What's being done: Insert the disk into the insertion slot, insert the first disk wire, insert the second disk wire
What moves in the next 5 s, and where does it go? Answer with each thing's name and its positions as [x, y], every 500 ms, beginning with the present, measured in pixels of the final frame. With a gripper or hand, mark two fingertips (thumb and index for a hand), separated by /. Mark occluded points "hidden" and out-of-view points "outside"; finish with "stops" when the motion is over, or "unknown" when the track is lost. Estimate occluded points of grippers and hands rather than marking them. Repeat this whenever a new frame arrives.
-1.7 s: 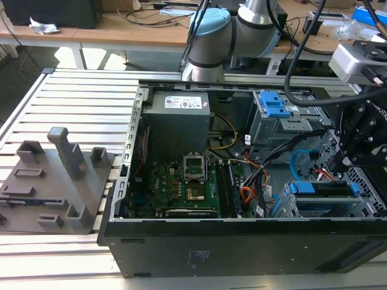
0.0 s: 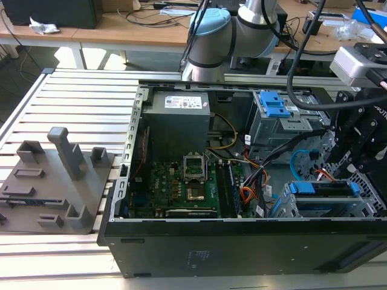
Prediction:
gripper: [330, 160]/[339, 174] [332, 158]/[342, 172] [332, 157]/[342, 171] [327, 149]/[336, 162] [324, 144]/[333, 157] [322, 145]/[331, 157] [318, 143]/[329, 155] [313, 143]/[323, 154] [310, 147]/[320, 159] [308, 151]/[318, 162] [309, 152]/[316, 160]

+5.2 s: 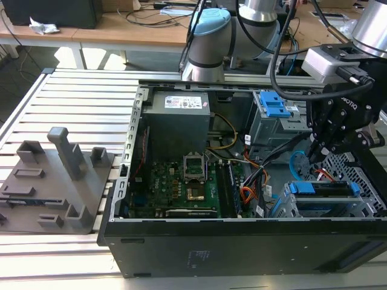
blue SATA cable: [301, 163] [301, 163] [301, 165] [302, 169] [303, 170] [303, 171] [303, 171] [304, 170] stops
human hand: outside [316, 25]/[306, 33] outside outside outside [322, 26]/[317, 31] [323, 35]/[317, 41] outside outside [302, 33]/[307, 39] outside
gripper: [311, 155]/[314, 158] [312, 155]/[314, 158] [313, 158]/[316, 161] [319, 170]/[322, 173] [319, 174]/[321, 177] [319, 174]/[321, 177] [318, 174]/[321, 177] stops

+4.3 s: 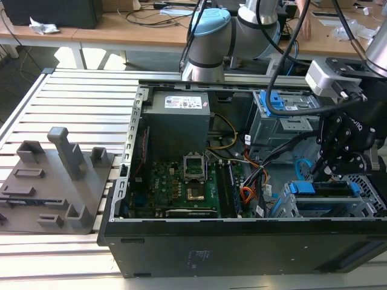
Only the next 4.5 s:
gripper: [317, 173]/[318, 176] [316, 173]/[317, 176] [318, 172]/[319, 176] [322, 173]/[323, 176] [325, 174]/[327, 178] [327, 176]/[328, 179] [327, 177]/[328, 180] [327, 179]/[328, 182] stops

